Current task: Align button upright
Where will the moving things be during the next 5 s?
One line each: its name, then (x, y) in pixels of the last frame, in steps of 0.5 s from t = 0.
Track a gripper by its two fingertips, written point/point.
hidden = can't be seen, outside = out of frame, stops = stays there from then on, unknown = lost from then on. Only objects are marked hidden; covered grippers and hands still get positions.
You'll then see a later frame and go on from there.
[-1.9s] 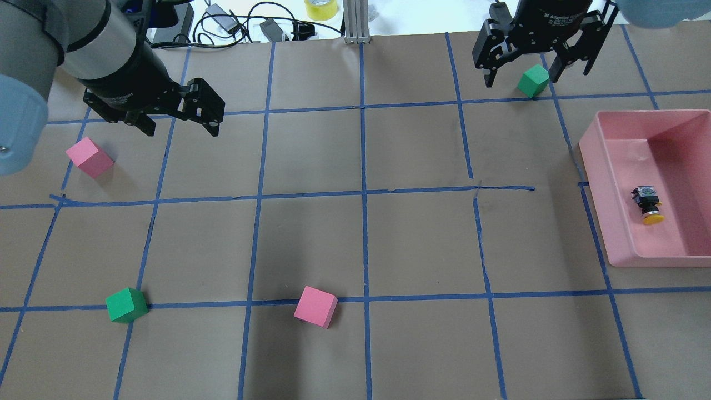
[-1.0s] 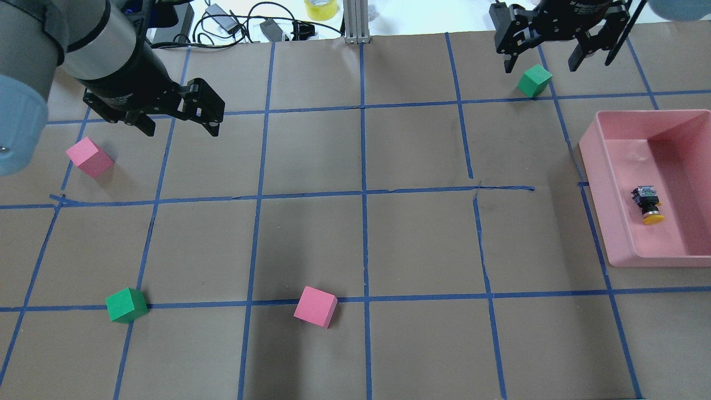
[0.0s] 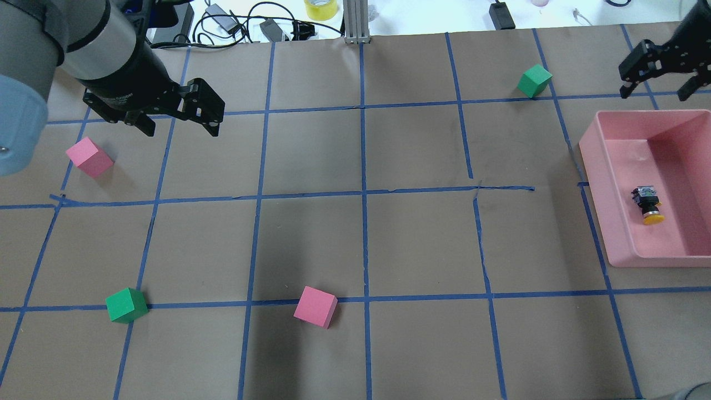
robot's right gripper: (625, 93)/(679, 95) (641, 140)/(687, 143) (648, 169)/(692, 170) (642, 177)/(685, 179) (642, 177)/(684, 179) (640, 179)/(682, 180) (634, 183)/(675, 185) (632, 184)/(673, 186) (630, 186)/(670, 188) stops

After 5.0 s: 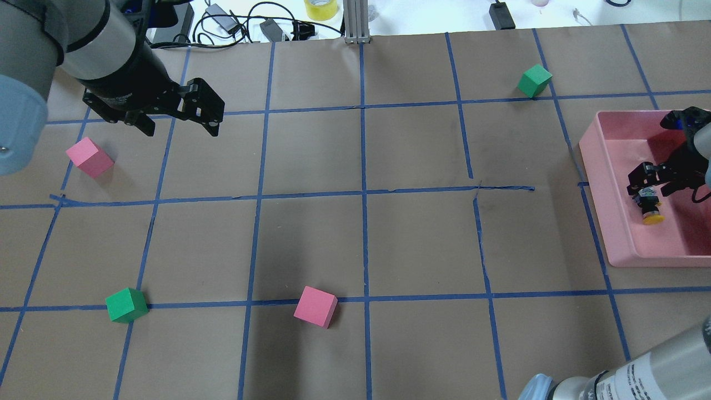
black push button with yellow cap: (649, 206) (653, 204) (659, 203) (674, 195) (690, 158) (617, 124) (476, 128) (408, 147) (356, 164) (349, 174) (349, 183)
robot's right gripper: (632, 190)/(667, 192) (638, 193)/(656, 193) (644, 191)/(662, 191) (656, 182)/(674, 181) (679, 143)/(700, 141) (598, 109)/(618, 108) (454, 113)/(474, 115) (378, 130)/(396, 133) (345, 151)/(362, 152) (340, 162)/(357, 162) (341, 174)/(358, 174)

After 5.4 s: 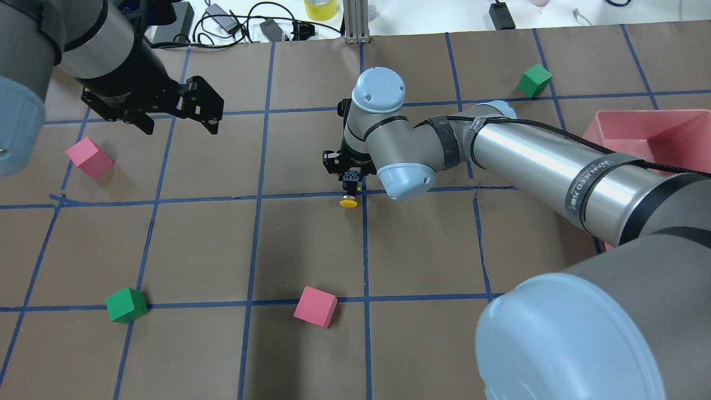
robot's left gripper: (155, 130)/(214, 129) (153, 123)/(212, 122) (147, 119)/(208, 119) (164, 114)/(221, 115) (225, 152)/(273, 154) (271, 189)/(314, 190) (299, 209)/(340, 208) (308, 210)/(346, 206) (318, 205)/(355, 203) (324, 195)/(360, 196) (328, 196)/(358, 197)
robot's right gripper: (342, 177)/(359, 178) (332, 169)/(370, 171) (356, 138)/(401, 139) (465, 94)/(522, 89) (497, 90)/(559, 83) (487, 91)/(549, 87) stops

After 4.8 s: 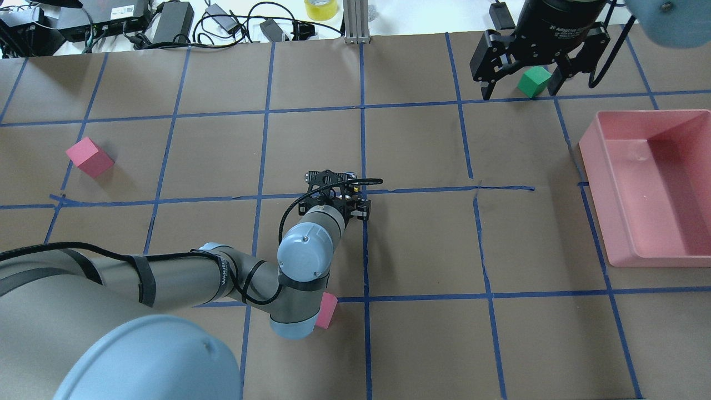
black push button with yellow cap: (347, 190) (348, 189) (349, 181) hidden hidden hidden (368, 170) (368, 170) (368, 175) (366, 180) (363, 183)
robot's left gripper: (326, 195)/(359, 197) (336, 195)/(353, 196) (337, 185)/(354, 185) (337, 167)/(355, 164) (343, 173)/(359, 162) (362, 187)/(372, 171) (368, 177)/(373, 161) (369, 179)/(373, 163) (368, 184)/(372, 169) (367, 188)/(371, 173) (363, 190)/(368, 175)

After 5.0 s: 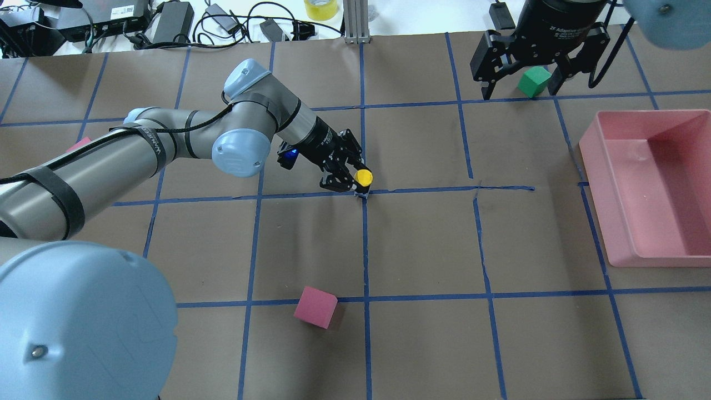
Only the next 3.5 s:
robot's left gripper: (364, 189)/(368, 175) (350, 181)/(361, 146) (324, 156)/(350, 117) (256, 163)/(308, 142) (204, 156)/(264, 160) (183, 134)/(244, 141) (152, 118)/(213, 121) (150, 120)/(212, 123)

